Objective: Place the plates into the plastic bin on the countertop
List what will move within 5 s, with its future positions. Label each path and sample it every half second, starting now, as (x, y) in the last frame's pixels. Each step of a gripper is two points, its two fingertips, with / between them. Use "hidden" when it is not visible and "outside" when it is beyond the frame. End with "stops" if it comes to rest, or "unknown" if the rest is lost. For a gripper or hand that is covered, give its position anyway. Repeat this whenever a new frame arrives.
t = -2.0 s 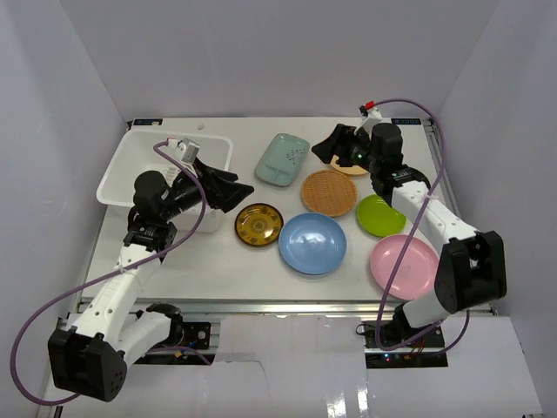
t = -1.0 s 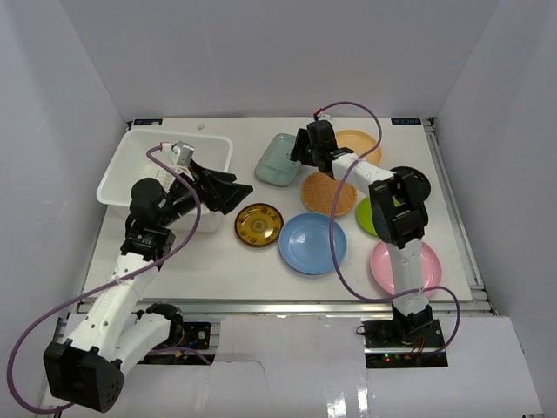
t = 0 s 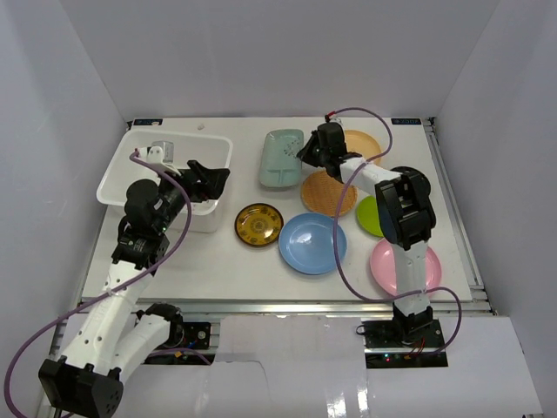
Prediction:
pale teal rectangular plate: (282, 159) (237, 129) (194, 161) (188, 181) (187, 185) stops
blue plate: (312, 243) (312, 243) (312, 243) (312, 243) (312, 243) (312, 243) (312, 244) (313, 251) (306, 212) (186, 138) (168, 156)
robot's left gripper: (204, 169)/(228, 169) (191, 161)/(216, 161) (177, 154)/(203, 155) (178, 154)/(204, 155) (197, 164)/(219, 165) (276, 223)/(287, 223) (273, 247)/(285, 248) (283, 245)/(283, 245) (273, 201)/(273, 201) (159, 158)/(159, 158) (140, 175)/(140, 175)
robot's right gripper: (298, 154)/(298, 154) (235, 94)/(235, 94) (201, 154)/(201, 154) (190, 153)/(199, 149) (213, 146)/(225, 140) (331, 184)/(335, 185) (340, 198)/(346, 198) (337, 205)/(347, 205) (340, 192)/(352, 192) (312, 206)/(324, 205) (279, 219)/(296, 215)

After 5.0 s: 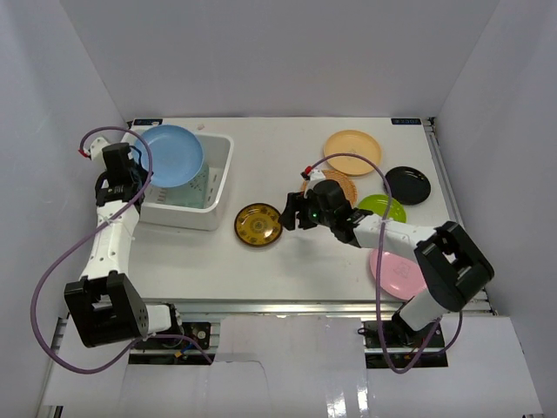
blue plate: (168, 156) (171, 179) stops
yellow patterned plate with dark rim: (259, 225) (259, 225) (261, 226) (238, 143) (194, 147) (184, 178) (182, 183) stops
woven wicker plate: (329, 192) (329, 192) (329, 192) (329, 192) (329, 192) (329, 192) (329, 192) (329, 192) (329, 192) (329, 192) (318, 201)
robot's left gripper: (140, 175)/(140, 175) (139, 188)/(156, 172) (166, 160)/(188, 149) (211, 158)/(230, 174) (213, 161)/(232, 180) (205, 156)/(227, 167) (187, 151)/(210, 147) (263, 178)/(283, 173) (286, 202)/(306, 198) (301, 196)/(310, 193) (296, 196)/(296, 196)
robot's right gripper: (279, 219)/(296, 215) (275, 223)/(287, 222) (281, 215)/(281, 215) (263, 134)/(263, 134) (200, 149)/(200, 149) (180, 179)/(190, 173) (196, 178)/(207, 171) (338, 191)/(339, 191) (363, 203)/(367, 205) (358, 207)/(362, 208) (351, 201)/(357, 204)

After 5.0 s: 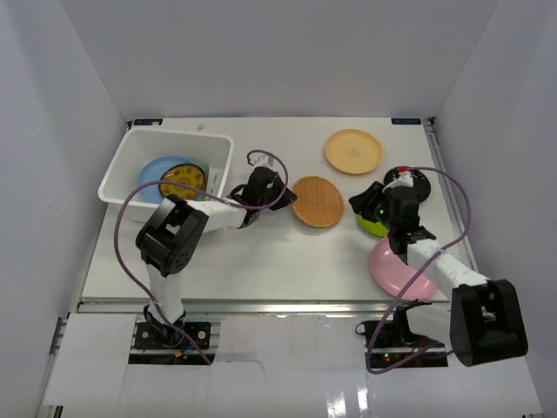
woven wicker plate: (318, 201) (252, 143) (195, 143) (179, 170) (173, 181) (168, 184) (177, 182) (177, 183) hidden hidden hidden
light orange plate: (352, 152) (352, 152) (352, 152) (352, 152) (347, 151) (339, 150) (292, 135) (186, 124) (173, 182) stops
robot's left gripper: (295, 196)/(295, 196) (247, 146)/(247, 146) (163, 152)/(163, 152) (152, 178)/(152, 178) (145, 188)/(160, 166) (139, 171)/(157, 150) (153, 154)/(174, 138) (172, 123)/(196, 125) (179, 120)/(202, 126) (182, 120)/(204, 121) (248, 130)/(265, 130)
robot's right gripper: (351, 198)/(358, 201) (375, 157)/(386, 164) (370, 161)/(380, 168) (363, 166)/(373, 173) (364, 170)/(365, 170) (364, 161)/(364, 161) (314, 139)/(314, 139) (222, 120)/(222, 120) (195, 165)/(196, 164) (181, 174)/(196, 166) (325, 134)/(328, 134)

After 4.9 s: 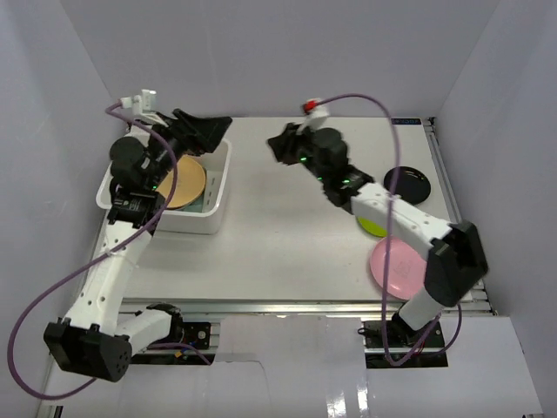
lime green plate: (381, 215) (381, 215) (381, 215) (381, 215) (379, 218) (324, 174) (220, 145) (171, 176) (175, 185) stops
black plate: (406, 185) (406, 185) (405, 184) (403, 180) (405, 170) (385, 149) (311, 139) (225, 143) (187, 153) (178, 179) (176, 182)
robot's left gripper: (213, 119)/(232, 119) (326, 203)/(343, 203) (340, 211)/(356, 210) (352, 209)/(366, 207) (362, 213)/(363, 213) (323, 196)/(323, 196) (170, 137)/(170, 137) (148, 192)/(149, 191) (134, 183)/(150, 161) (151, 131)/(170, 116) (225, 145)/(244, 138)
robot's right gripper: (268, 140)/(276, 139) (425, 187)/(433, 197) (419, 201)/(423, 214) (412, 194)/(414, 200) (411, 196)/(411, 196) (416, 162)/(416, 162) (330, 147)/(330, 147) (243, 143)/(243, 143) (210, 151)/(210, 151) (189, 173)/(198, 170) (247, 148)/(257, 147)

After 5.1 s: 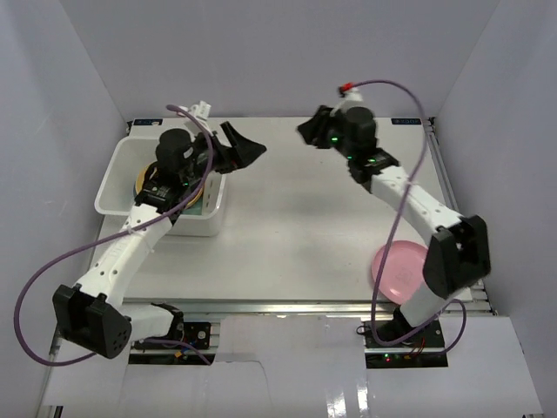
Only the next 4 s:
pink plate: (407, 273) (405, 273) (404, 274) (372, 239) (255, 172) (181, 163) (178, 180) stops
robot's left gripper: (246, 152)/(265, 148) (339, 228)/(361, 235) (369, 258)/(384, 267) (359, 240)/(359, 240) (176, 138)/(176, 138) (148, 188)/(148, 188) (139, 178)/(159, 158) (206, 146)/(227, 147) unknown
robot's right gripper: (296, 129)/(306, 129) (415, 132)/(418, 133) (417, 123)/(424, 124) (407, 124)/(414, 125) (355, 136)/(363, 138) (309, 159)/(317, 159) (307, 160)/(320, 158) (353, 133)/(381, 132) unknown

